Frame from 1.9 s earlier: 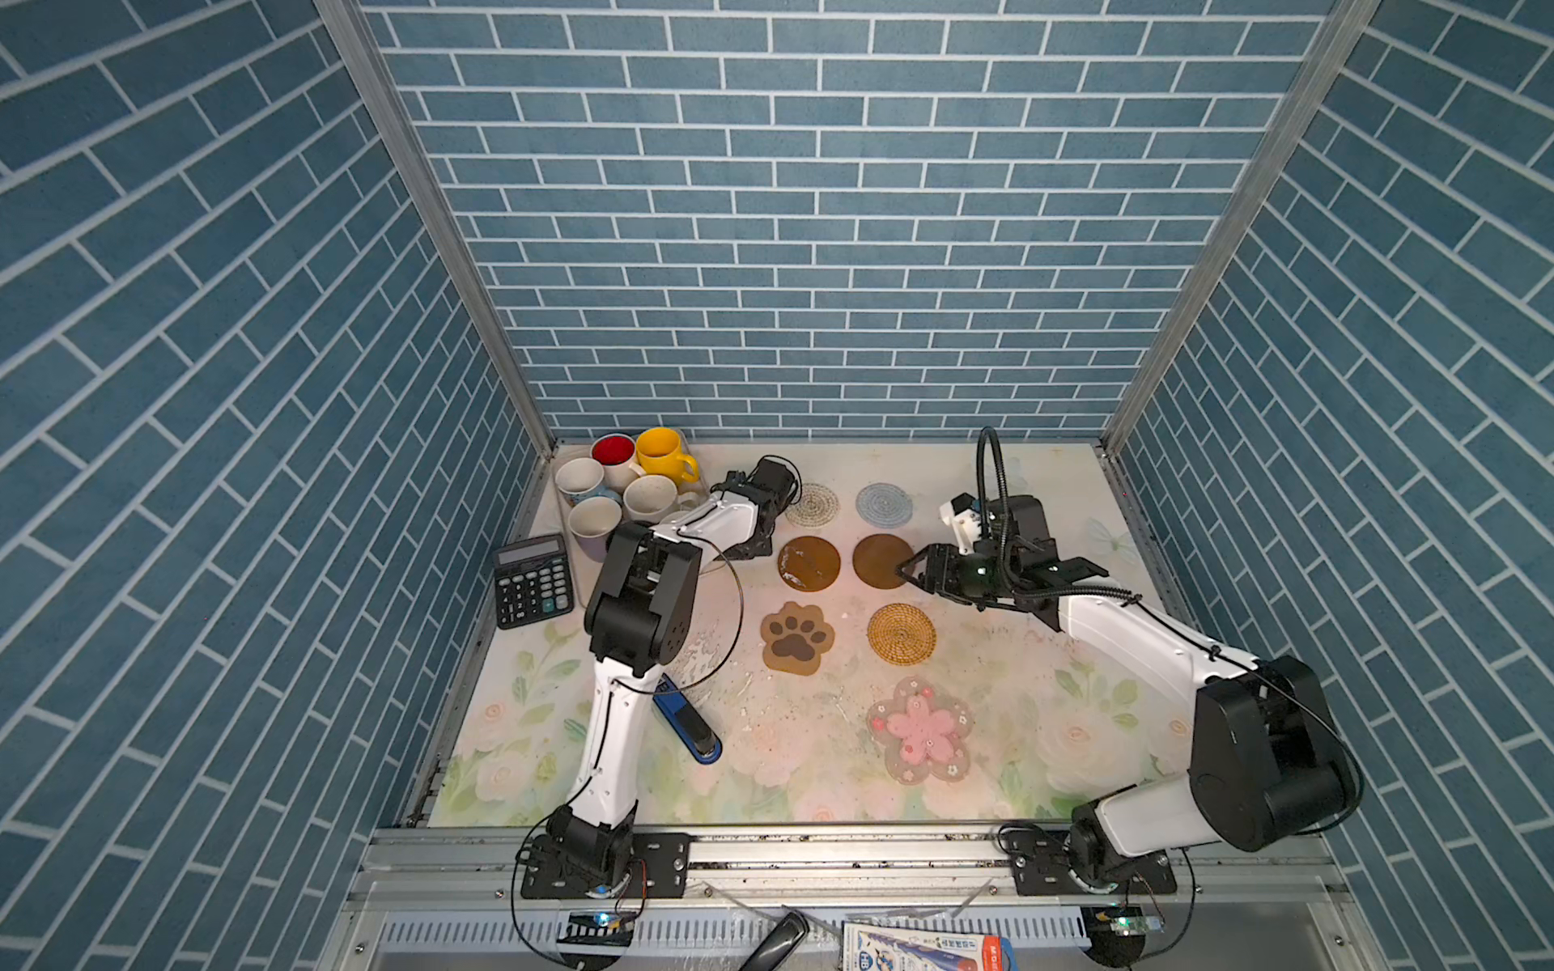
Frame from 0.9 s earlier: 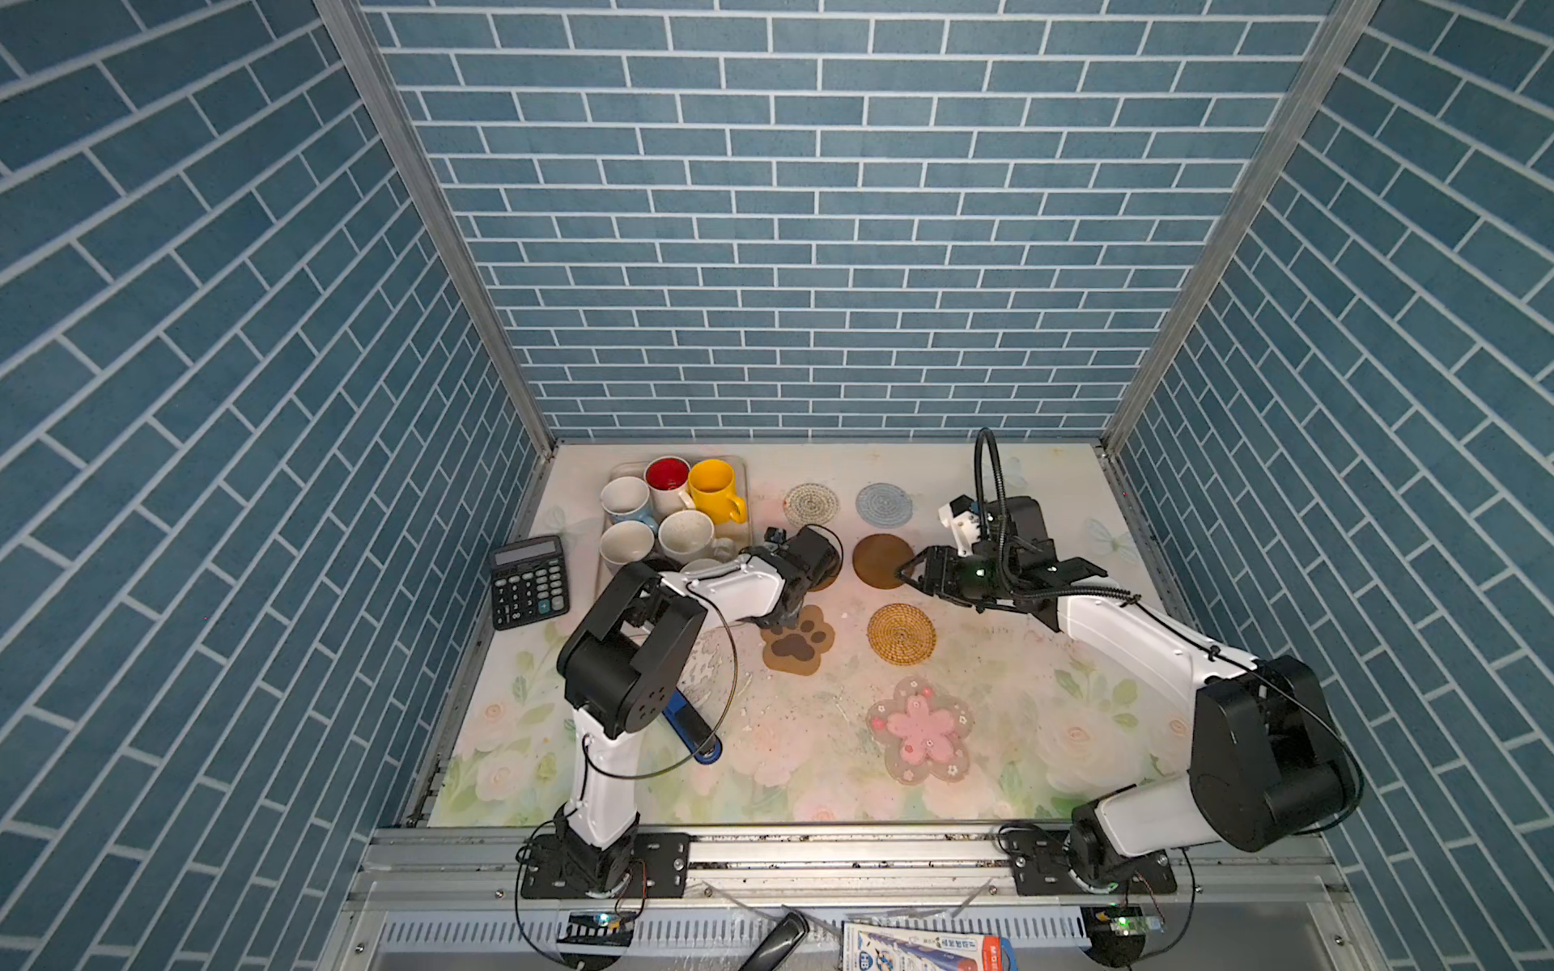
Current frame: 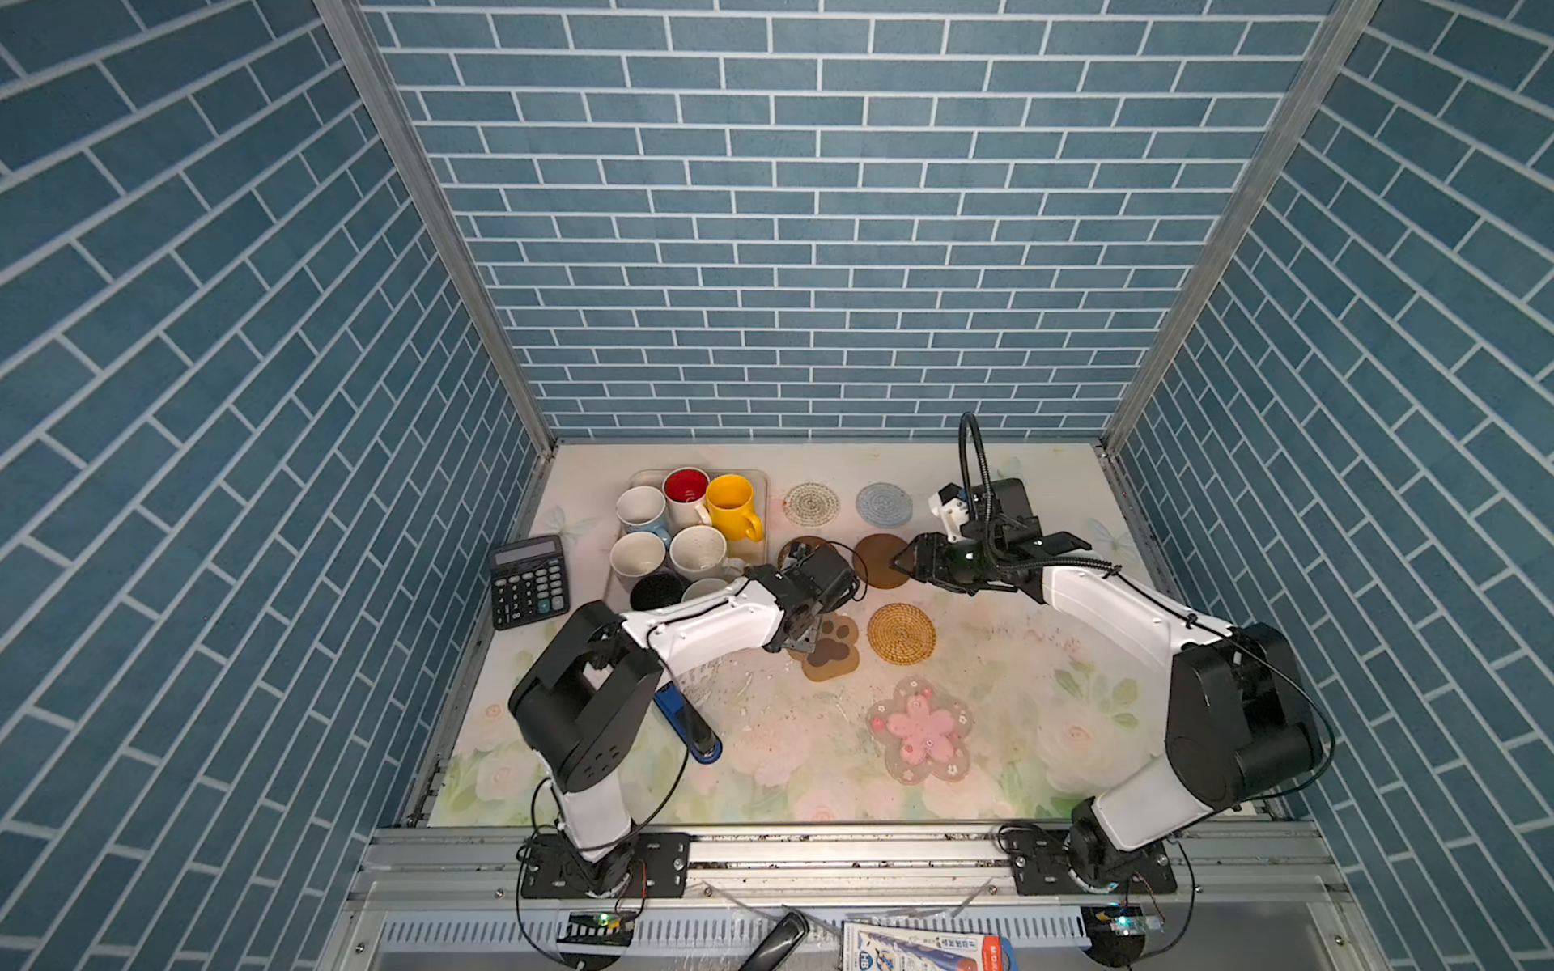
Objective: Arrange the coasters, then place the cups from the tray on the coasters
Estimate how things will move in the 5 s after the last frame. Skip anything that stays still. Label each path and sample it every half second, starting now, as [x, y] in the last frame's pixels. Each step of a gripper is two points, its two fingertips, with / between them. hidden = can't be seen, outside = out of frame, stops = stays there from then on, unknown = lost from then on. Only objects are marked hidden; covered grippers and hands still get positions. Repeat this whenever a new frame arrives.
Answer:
yellow mug: [731, 507] [731, 507] [731, 507] [731, 507] [731, 507] [731, 505] [733, 500] [734, 499] [736, 484] [769, 476] [829, 474]
robot's left gripper: [762, 620]/[795, 629] [724, 553]/[794, 561] [654, 585]/[726, 581] [628, 619]/[700, 610] [629, 614]/[701, 605] [631, 612]/[702, 603] [630, 612]/[701, 603] [623, 618]/[695, 606] [611, 624]/[685, 612] [610, 619]/[685, 608] [636, 608]/[707, 598]
robot's right gripper: [891, 564]/[913, 572] [863, 524]/[886, 528] [804, 506]/[829, 501] [760, 533]/[784, 523] [749, 531]/[769, 522] [741, 527]/[757, 519] [742, 526]/[748, 523] [740, 527]/[746, 524] [738, 515]/[745, 511] [770, 502]/[776, 499] [846, 502]/[852, 500]

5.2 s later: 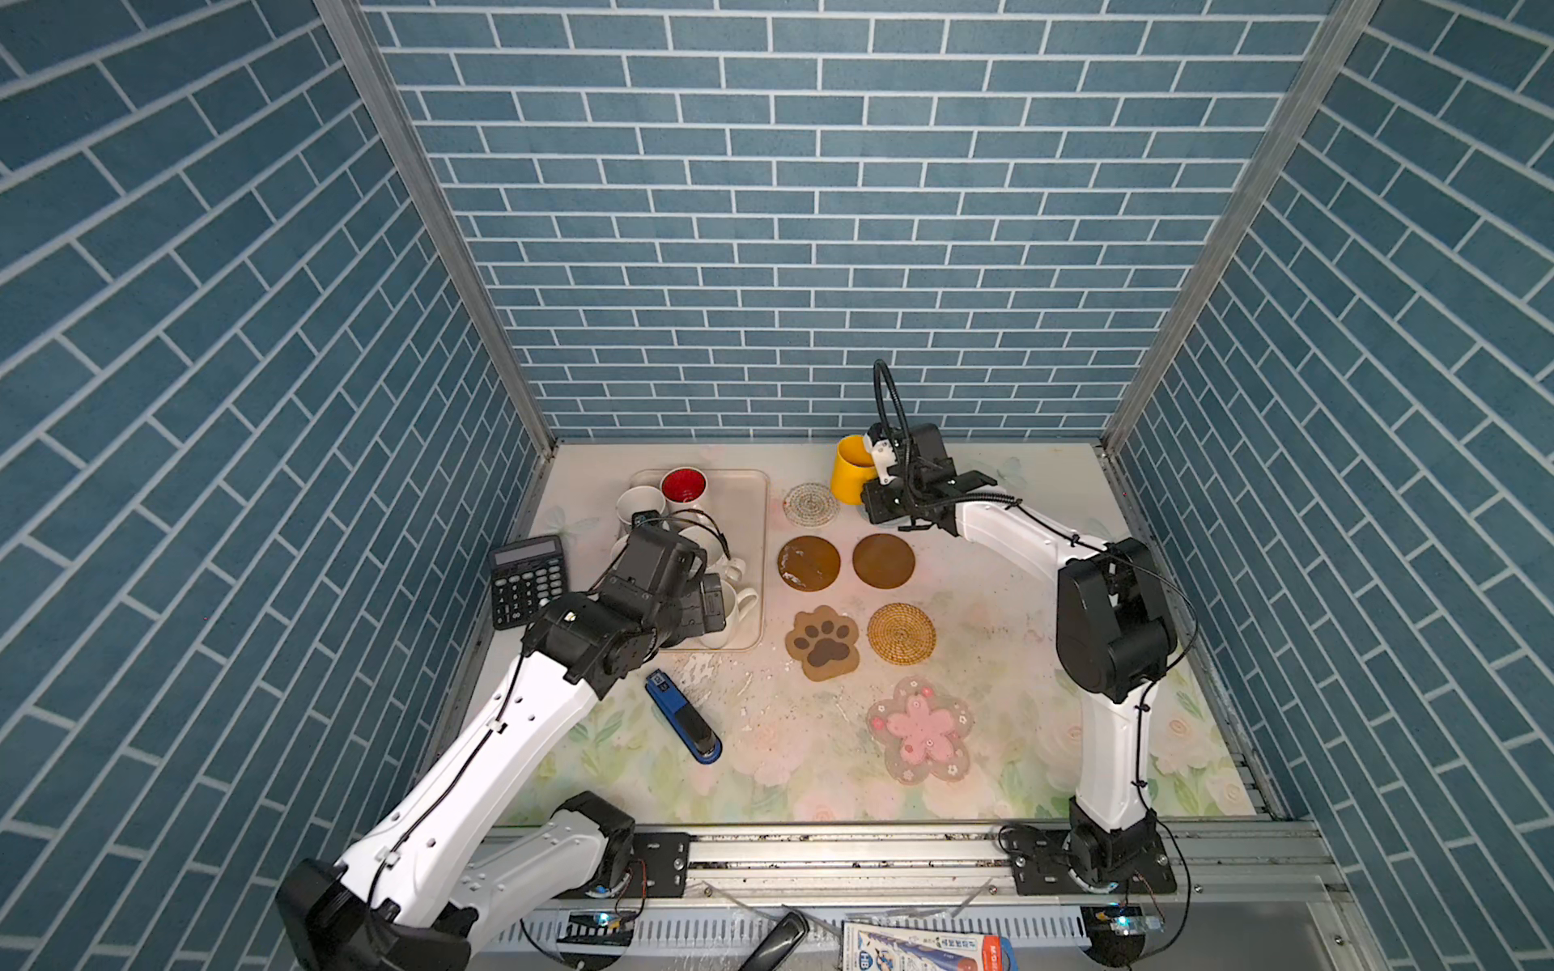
yellow mug: [855, 471] [874, 478] stops
robot's left gripper: [643, 604]/[714, 594] [660, 596]/[728, 587] [663, 596]/[730, 588] [664, 594]/[730, 586] [662, 597]/[728, 589] [652, 602]/[720, 593] [640, 626]/[708, 615] [625, 648]/[697, 635] stops
robot's right gripper: [861, 496]/[868, 494] [879, 503]/[887, 501] [884, 500]/[892, 498] [887, 499]/[894, 497] [887, 502]/[895, 500] [881, 490]/[907, 486] [882, 460]/[912, 454] [790, 505]/[813, 489] [751, 549]/[771, 532] [731, 567]/[751, 549] [725, 571]/[740, 556]

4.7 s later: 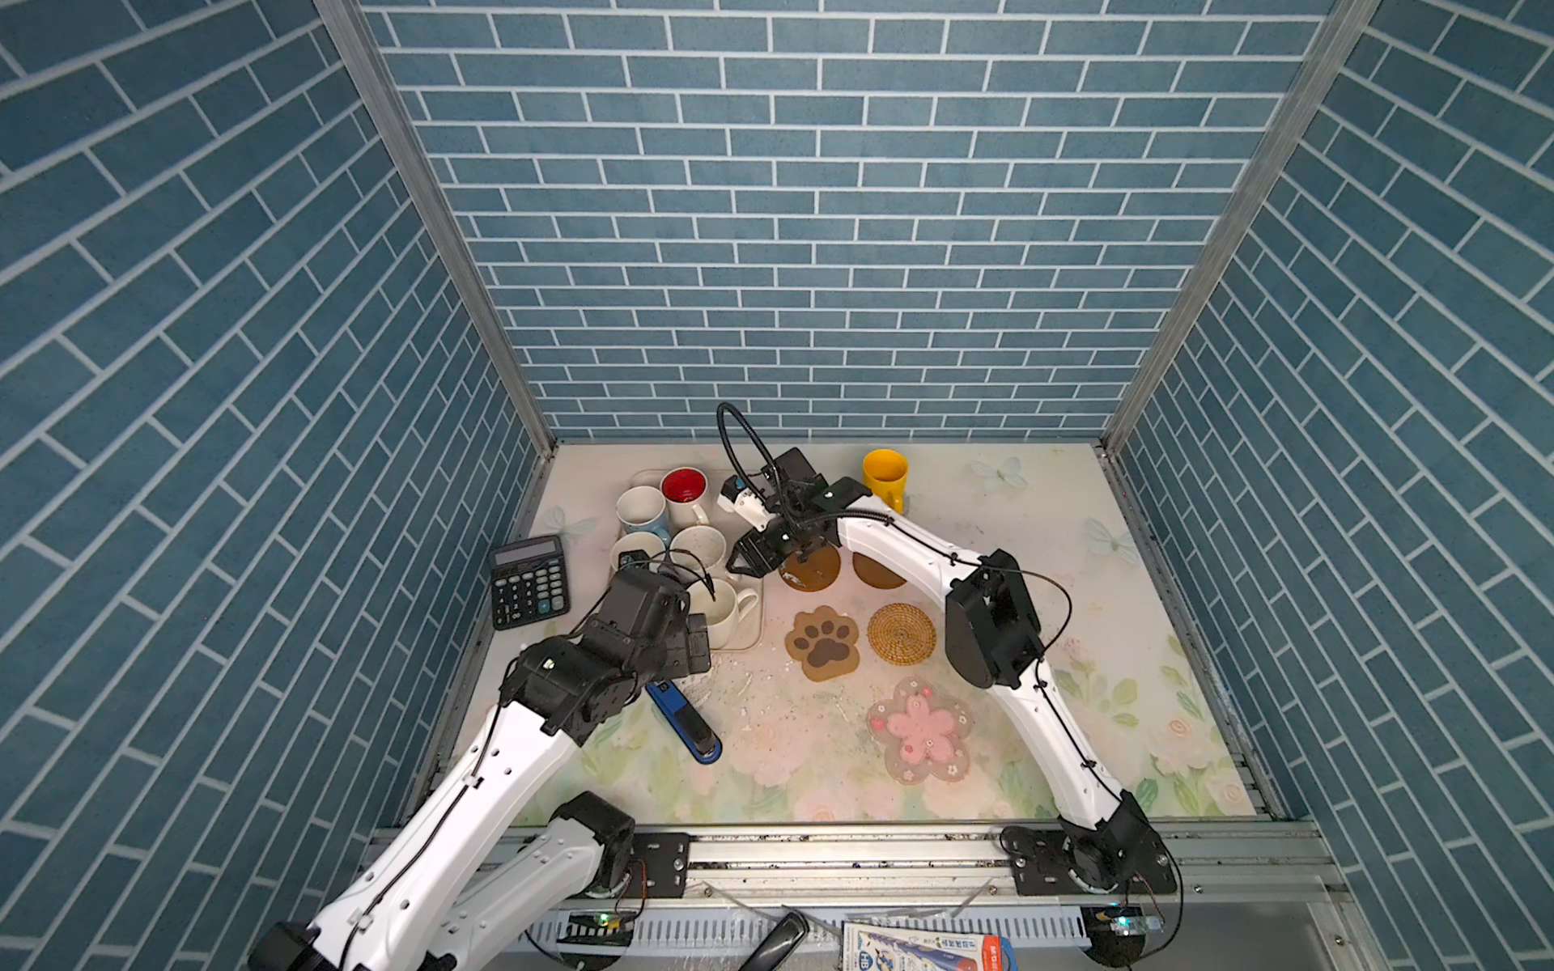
speckled white mug: [702, 553] [704, 549] [714, 539] [728, 524] [767, 488] [804, 471] stops
robot's left gripper: [631, 643]/[701, 634] [630, 643]/[701, 634] [626, 644]/[697, 635] [635, 612]/[707, 602] [653, 552]/[722, 540] [676, 534]/[738, 521] [677, 529]/[739, 516] [671, 536]/[733, 523] [660, 537]/[725, 523] [641, 527]/[709, 513] [662, 516]/[725, 505]
robot's right gripper: [728, 569]/[747, 552] [725, 571]/[735, 562] [726, 568]/[732, 562] [747, 548]/[754, 542] [787, 504]/[795, 500] [815, 489]/[823, 485] [814, 488]/[822, 484] [818, 495]/[826, 491] [811, 489]/[836, 478] [836, 462]/[890, 443] [921, 531]/[981, 524]

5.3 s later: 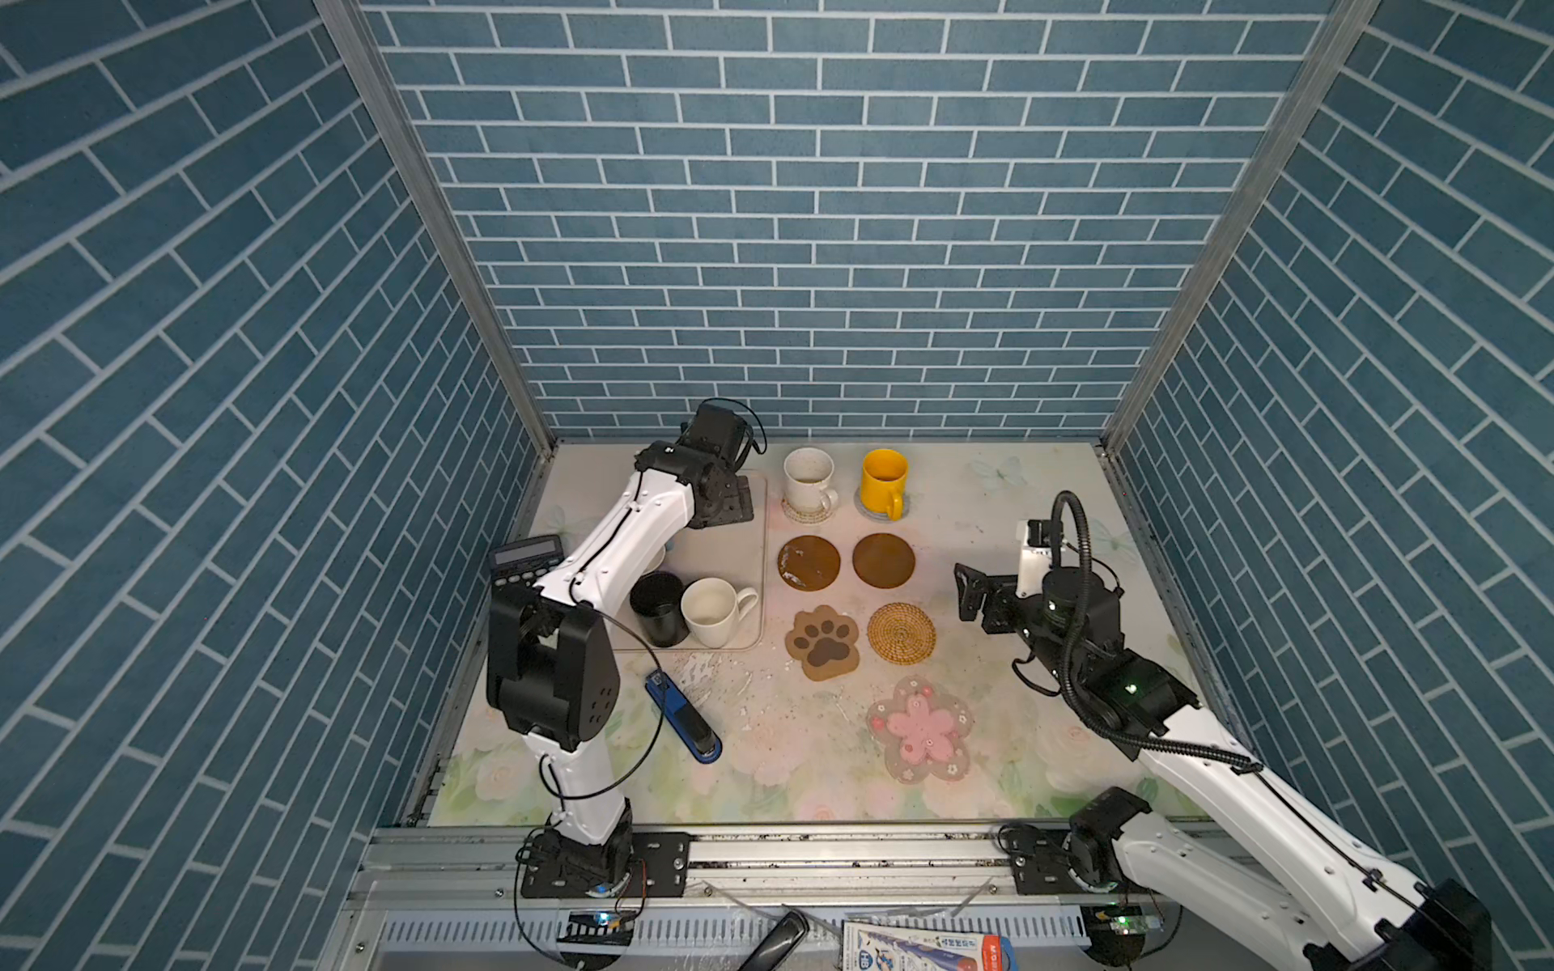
robot's left gripper: [676, 516]/[733, 508] [683, 529]/[728, 521] [685, 523]/[718, 515] [694, 513]/[711, 509] [699, 512]/[708, 510] [697, 498]/[706, 496] [750, 490]/[760, 490] [832, 523]/[843, 525] [865, 557]/[875, 560] stops
robot's right gripper: [959, 566]/[1021, 566] [954, 572]/[1013, 573] [939, 574]/[996, 575] [940, 573]/[997, 574] [944, 570]/[1001, 570] [943, 572]/[999, 572] [943, 571]/[998, 574] [965, 568]/[1017, 586] [988, 575]/[1033, 606] stops

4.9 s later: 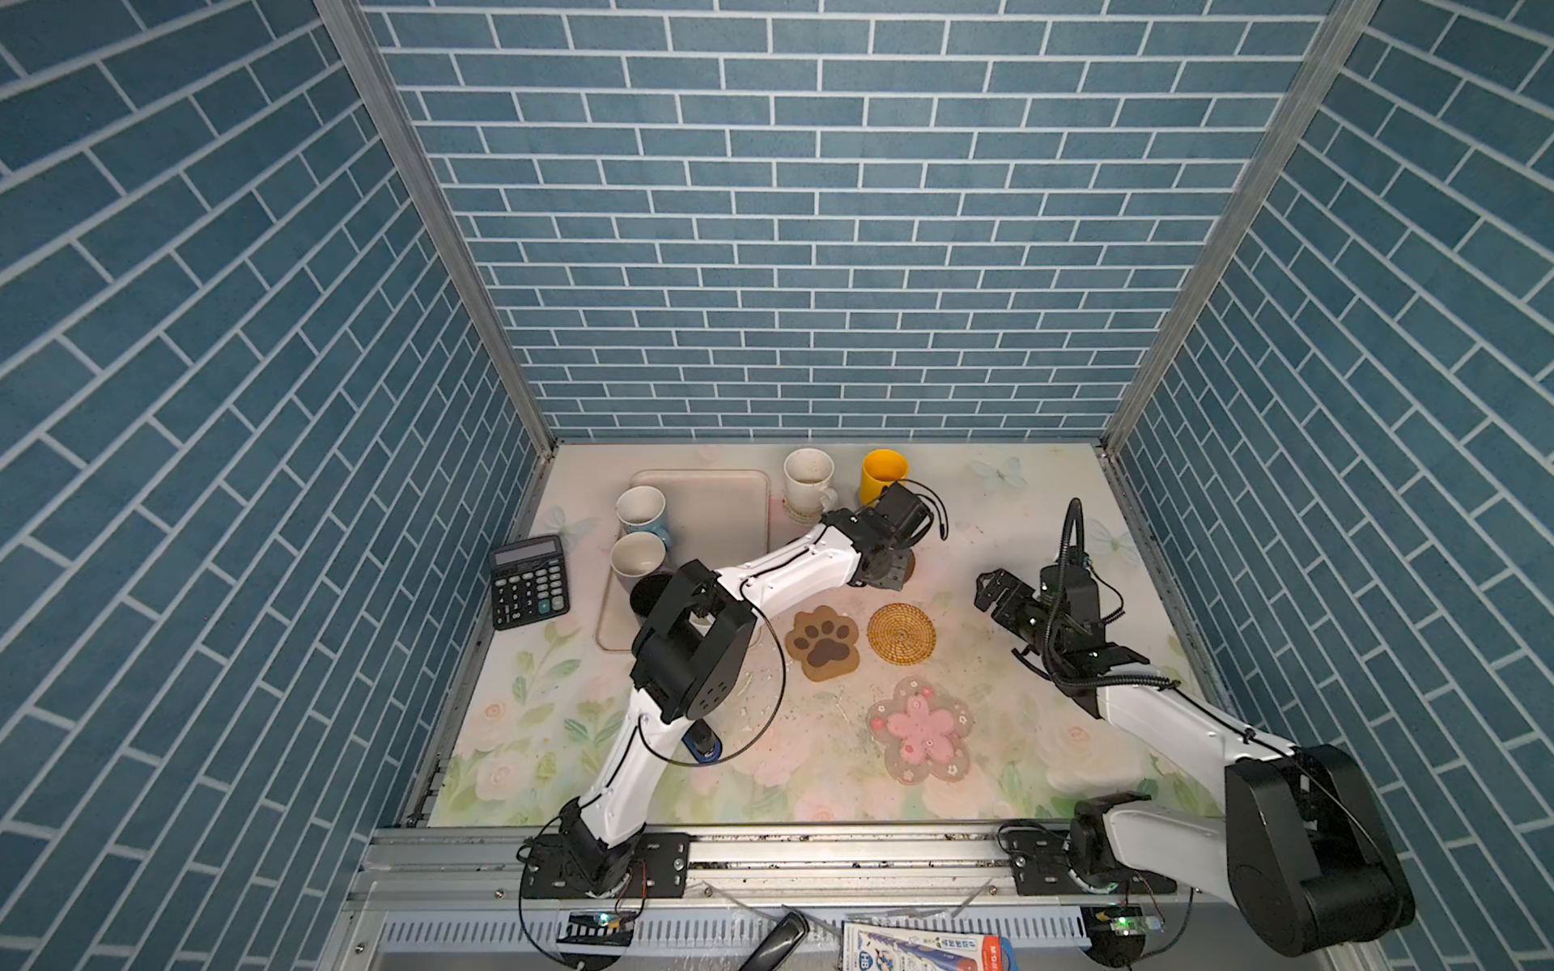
robot's left gripper: [875, 565]/[884, 567] [876, 565]/[885, 567] [867, 561]/[895, 568] [849, 529]/[907, 540] [794, 497]/[860, 504] [694, 520]/[740, 510] [663, 526]/[689, 518] [656, 532]/[680, 524] stops
robot's right gripper: [982, 578]/[1025, 609] [981, 578]/[1024, 609] [981, 577]/[1024, 607] [972, 570]/[1016, 593] [951, 564]/[999, 577] [917, 539]/[964, 548] [874, 512]/[920, 517] [854, 505]/[899, 507] stops

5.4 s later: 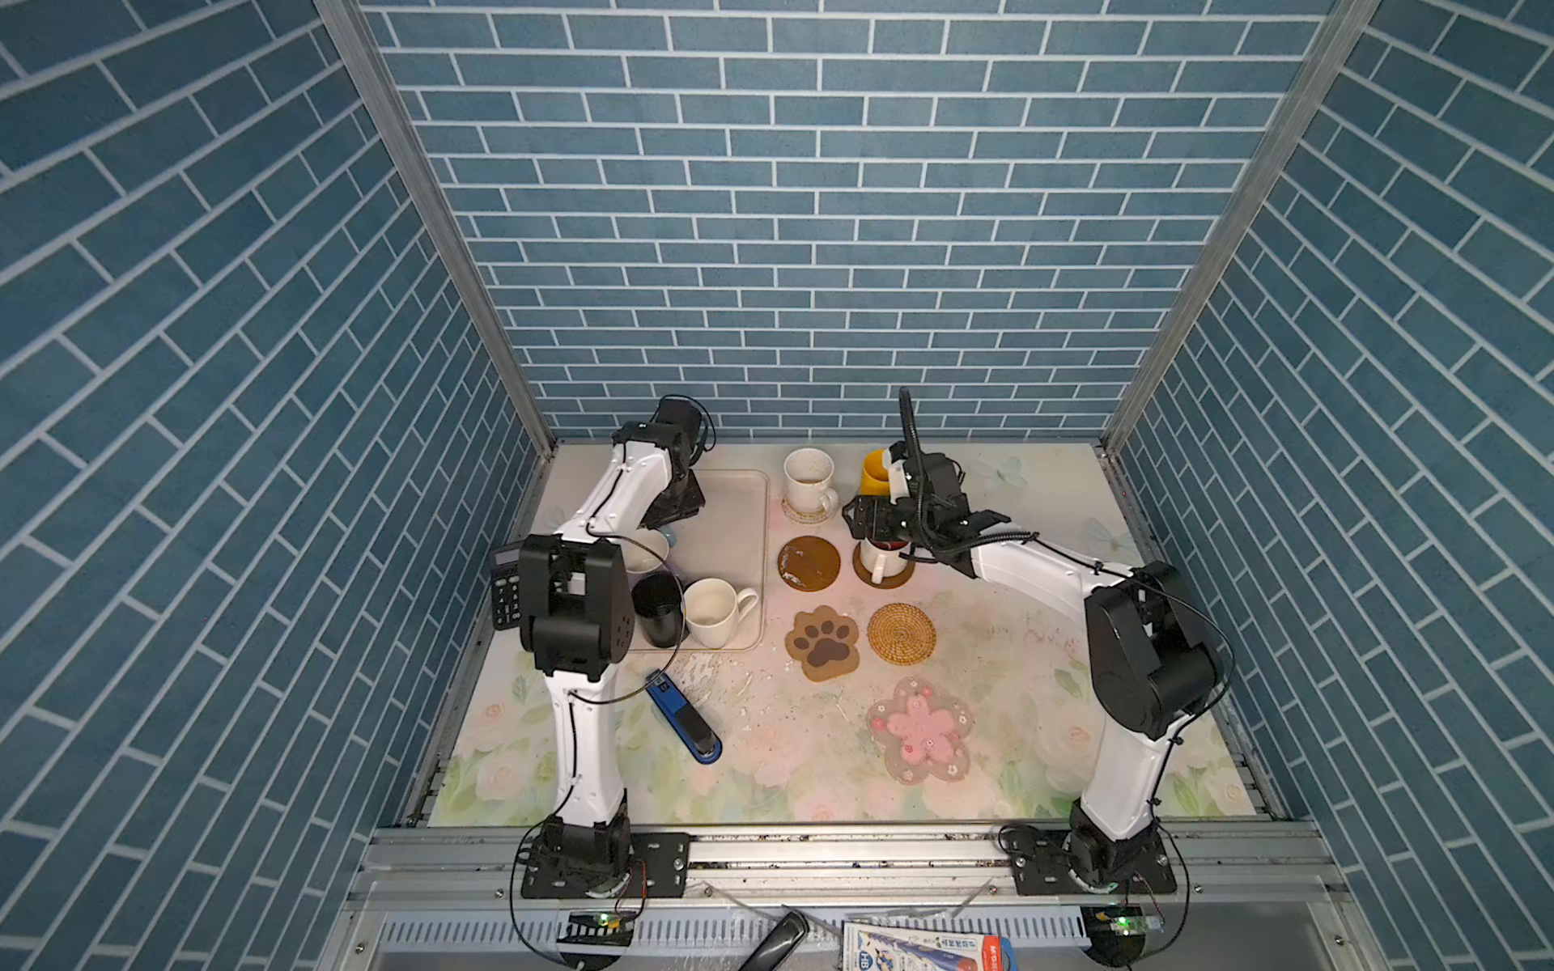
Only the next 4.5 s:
light blue mug: [648, 515] [648, 515] [648, 515] hidden hidden hidden hidden hidden [801, 539] [809, 541]
robot's left gripper: [656, 523]/[677, 515] [658, 517]/[677, 510] [657, 523]/[682, 515] [659, 533]/[683, 525] [670, 537]/[679, 534] [673, 537]/[681, 534] [691, 525]/[700, 523] [742, 535]/[752, 535] [780, 557]/[789, 559] [796, 559]/[805, 560]
robot's right gripper: [843, 511]/[887, 512] [843, 511]/[887, 512] [843, 513]/[886, 513] [843, 516]/[886, 516] [843, 516]/[886, 516] [843, 519]/[887, 519] [848, 515]/[893, 515] [872, 506]/[920, 506] [905, 531]/[955, 533] [909, 539]/[959, 541]

